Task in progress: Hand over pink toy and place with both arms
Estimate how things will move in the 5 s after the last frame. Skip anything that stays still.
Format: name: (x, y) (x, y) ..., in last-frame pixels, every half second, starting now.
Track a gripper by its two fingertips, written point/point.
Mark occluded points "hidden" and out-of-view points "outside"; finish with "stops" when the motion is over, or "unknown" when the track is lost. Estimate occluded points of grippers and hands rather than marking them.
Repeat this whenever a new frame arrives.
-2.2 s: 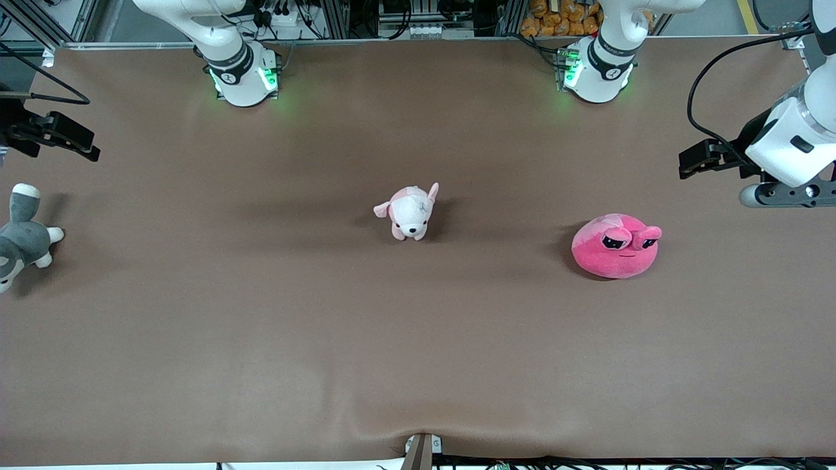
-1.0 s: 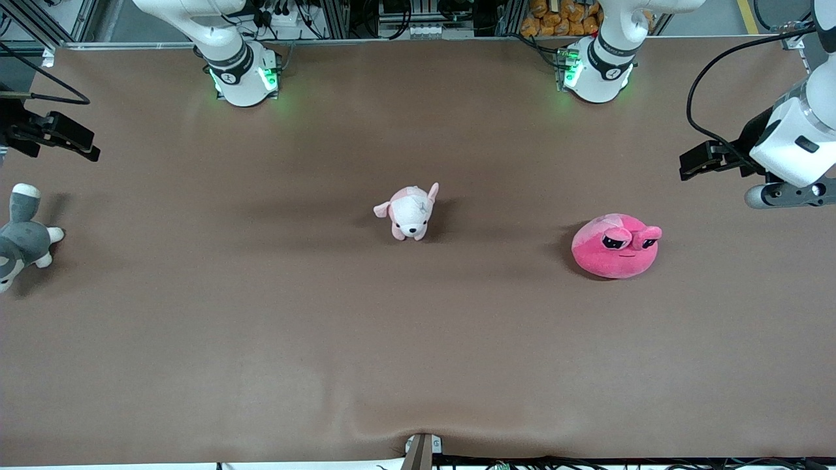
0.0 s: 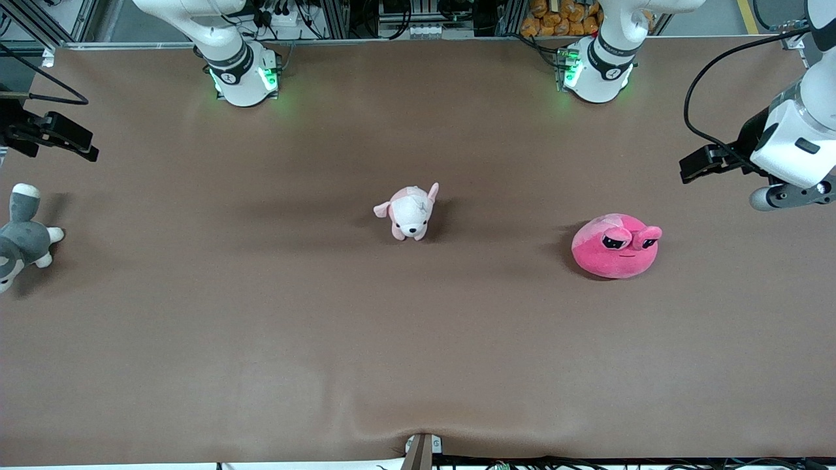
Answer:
robot's left gripper: (689, 181)/(745, 171) (703, 185)/(759, 170) (719, 191)/(765, 164) (730, 185)/(768, 150) (735, 186)/(772, 151) (730, 189)/(763, 151) (727, 188)/(751, 147) (725, 180)/(739, 139) (712, 192)/(716, 148) (711, 208)/(716, 164) (713, 209)/(718, 165)
robot's right gripper: (38, 152)/(94, 156) (38, 152)/(94, 156) (39, 152)/(95, 156) (41, 153)/(97, 157) (44, 155)/(100, 158) (55, 164)/(110, 166) (24, 168)/(77, 174) (15, 155)/(66, 164) (20, 149)/(70, 157) stops

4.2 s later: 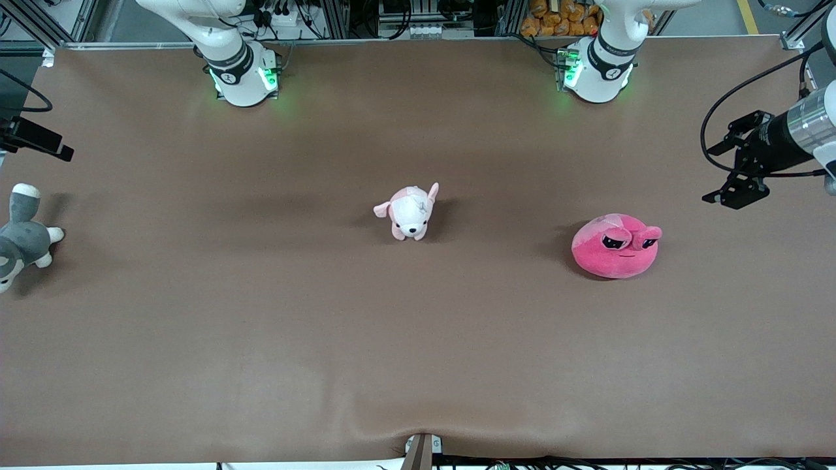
robot's left gripper: (709, 197)/(713, 153) (712, 209)/(717, 164) (716, 209)/(718, 164) (711, 218)/(702, 173) (693, 229)/(682, 186) (678, 233)/(666, 193) (667, 242)/(656, 205) (659, 244)/(651, 212) (653, 239)/(648, 221) (651, 234)/(650, 230) (651, 234)/(650, 230)
robot's right gripper: (19, 148)/(70, 155) (21, 148)/(71, 155) (32, 149)/(83, 155) (44, 151)/(95, 155) (47, 152)/(98, 155) (55, 155)/(106, 158) (52, 156)/(103, 159) (47, 156)/(98, 161) (36, 155)/(88, 160) (28, 155)/(82, 158) (36, 156)/(90, 157)

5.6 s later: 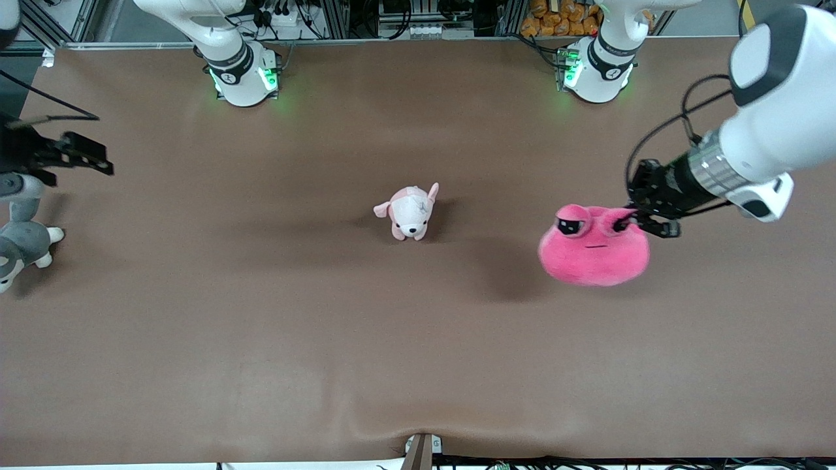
pink round plush toy: (594, 247) (510, 210) (455, 197) (401, 185) (362, 175) (353, 172) (350, 173) (349, 174) (349, 175) (349, 176) (292, 193)
robot's left gripper: (623, 216)/(622, 211) (534, 173)/(533, 168) (439, 141)/(437, 136) (397, 143)/(395, 138) (375, 135)/(373, 130) (360, 132)/(358, 127) (358, 133)/(356, 128) (359, 134)/(357, 129) (359, 135)/(357, 130) (362, 140)/(359, 131) (412, 169)/(394, 125)
robot's right gripper: (56, 180)/(109, 169) (118, 205)/(164, 195) (141, 193)/(180, 204) (190, 172)/(215, 204) (253, 152)/(267, 196) (293, 125)/(303, 173) (305, 106)/(315, 154) (306, 115)/(316, 162) (316, 135)/(320, 156) (316, 145)/(317, 151) (268, 164)/(269, 170)

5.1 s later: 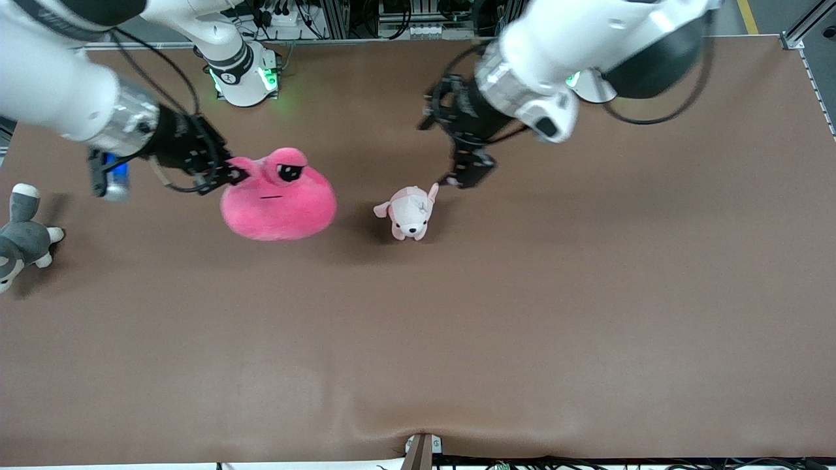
pink round plush toy: (278, 197) (223, 215) (177, 226) (161, 218) (160, 217) (167, 228) (174, 240) stops
robot's left gripper: (440, 177)/(423, 126) (553, 205)/(552, 153) (634, 222)/(658, 181) (680, 215)/(726, 190) (710, 191)/(769, 181) (723, 152)/(781, 143) (716, 158)/(772, 148) (712, 163)/(766, 152) (706, 158)/(761, 148) (700, 151)/(756, 142) (704, 149)/(761, 140)
robot's right gripper: (248, 169)/(250, 175) (178, 195)/(180, 201) (136, 217)/(139, 221) (122, 210)/(126, 213) (122, 210)/(125, 213) (137, 224)/(139, 227) (136, 224)/(146, 240) (100, 232)/(122, 251) (81, 236)/(119, 235) (75, 227)/(118, 218) (46, 197)/(98, 187)

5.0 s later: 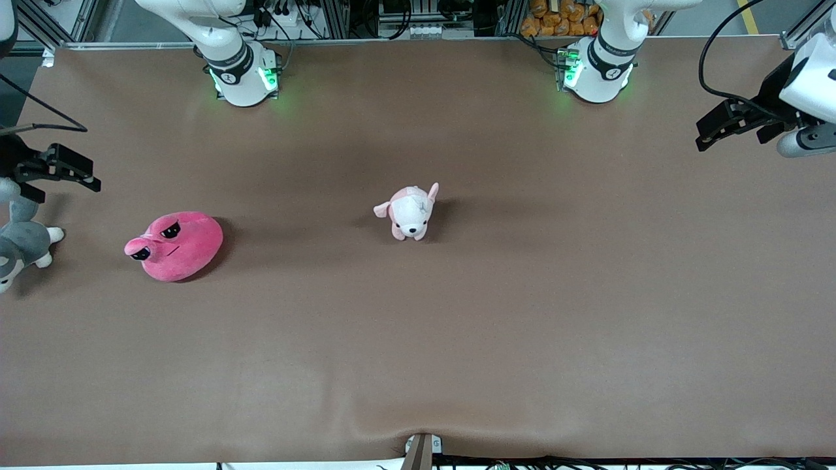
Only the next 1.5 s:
robot's left gripper: (704, 149)/(760, 141) (705, 146)/(762, 137) (708, 140)/(766, 130) (713, 133)/(772, 123)
robot's right gripper: (46, 199)/(98, 188) (67, 178)/(119, 175) (52, 165)/(103, 166) (36, 159)/(90, 160)

